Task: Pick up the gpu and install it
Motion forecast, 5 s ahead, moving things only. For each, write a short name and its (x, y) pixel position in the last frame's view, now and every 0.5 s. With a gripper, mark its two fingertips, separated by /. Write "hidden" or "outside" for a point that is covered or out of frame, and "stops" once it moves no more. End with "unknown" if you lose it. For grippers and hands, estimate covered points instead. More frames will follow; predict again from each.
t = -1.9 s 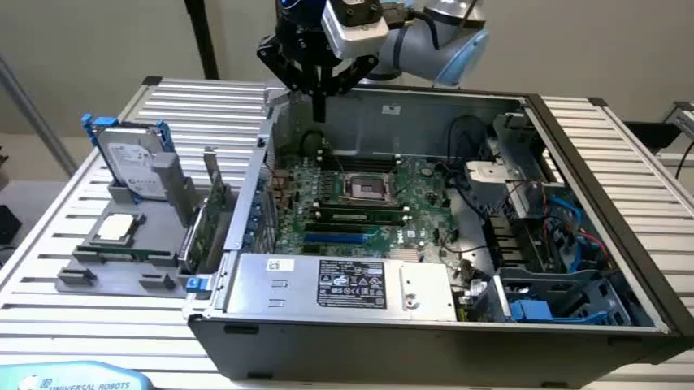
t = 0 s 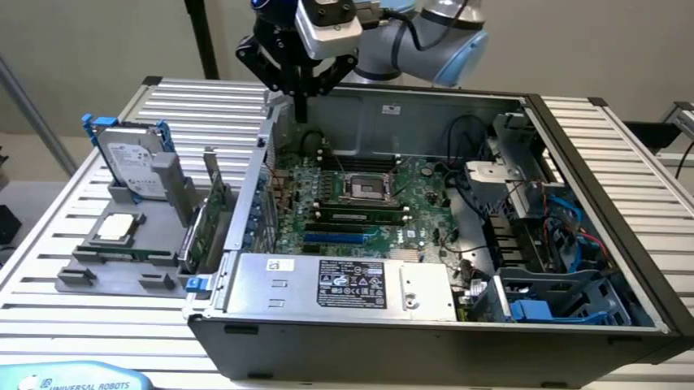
gripper: (300, 120)/(299, 120) (281, 122)/(280, 122) (262, 124)/(261, 124) (242, 128)/(241, 128) (224, 134)/(223, 134) (206, 142)/(206, 142) (189, 150)/(189, 149) (180, 154)/(180, 153) stops

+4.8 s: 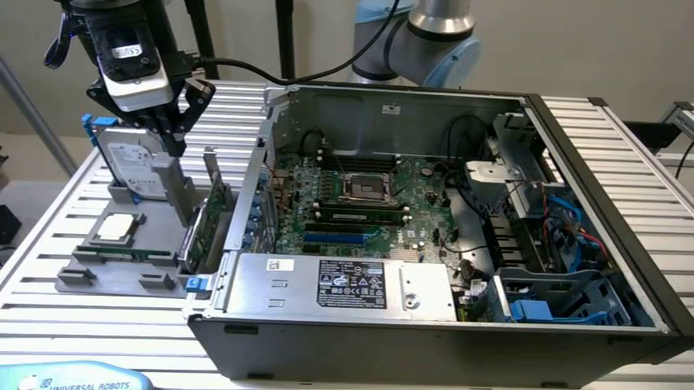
gripper: (180, 154)/(179, 153) (187, 154)/(172, 153) (195, 154)/(164, 152) (198, 159)/(163, 156) (198, 164)/(164, 161) (200, 170)/(166, 167) (202, 176)/(169, 171) (203, 181)/(171, 176) (205, 185)/(173, 181) (207, 190)/(175, 186) (208, 194)/(177, 191)

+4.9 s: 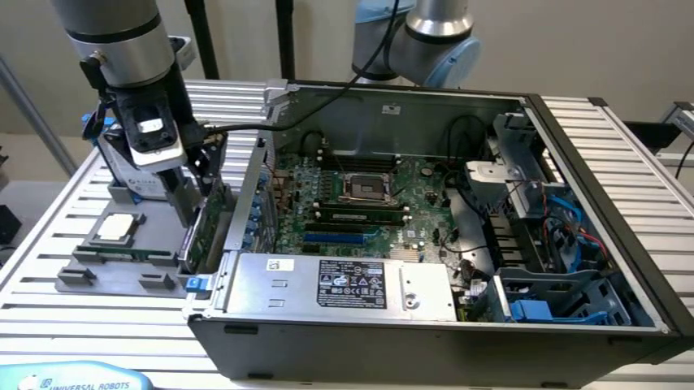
gripper: (208, 193)/(176, 190) (210, 198)/(178, 195) (211, 202)/(180, 199) (212, 206)/(182, 204) (214, 210)/(183, 208) (215, 214)/(185, 212) (216, 216)/(186, 214) stops

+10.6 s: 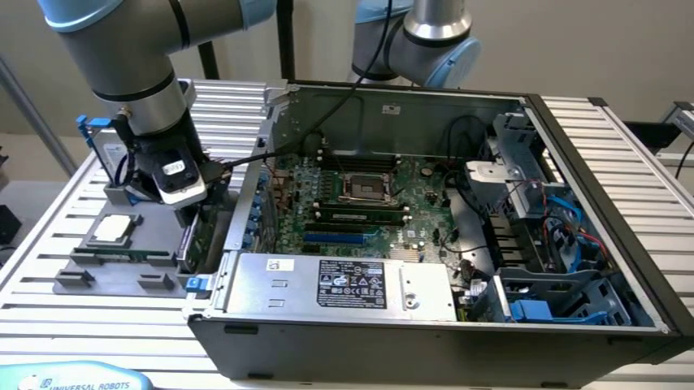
green graphics card: (203, 223) (199, 215) (194, 206) (190, 197) (186, 189) (186, 179) (188, 168) (190, 157) (203, 142) (217, 127) (235, 121)
gripper: (206, 218)/(195, 218) (205, 213)/(193, 213) (201, 203)/(189, 203) (197, 192)/(184, 192) (193, 180)/(180, 180) (189, 167)/(175, 167) (189, 153)/(175, 153) (197, 138)/(182, 138) (211, 123)/(196, 123) (227, 106)/(211, 106) (246, 101)/(230, 101)

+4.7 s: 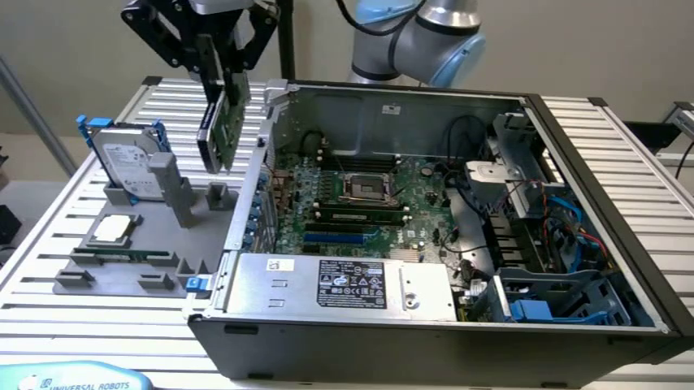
green graphics card: (223, 120) (243, 121) (263, 123) (284, 126) (308, 133) (329, 138) (346, 140) (356, 143) (365, 148) (369, 152) (372, 154)
gripper: (234, 102)/(218, 101) (255, 101)/(239, 101) (276, 104)/(261, 104) (298, 110)/(282, 110) (319, 116)/(304, 115) (340, 120)/(324, 120) (354, 124)/(339, 123) (361, 128)/(347, 127) (371, 134)/(357, 133) (377, 139)/(363, 138) (377, 139)/(363, 138)

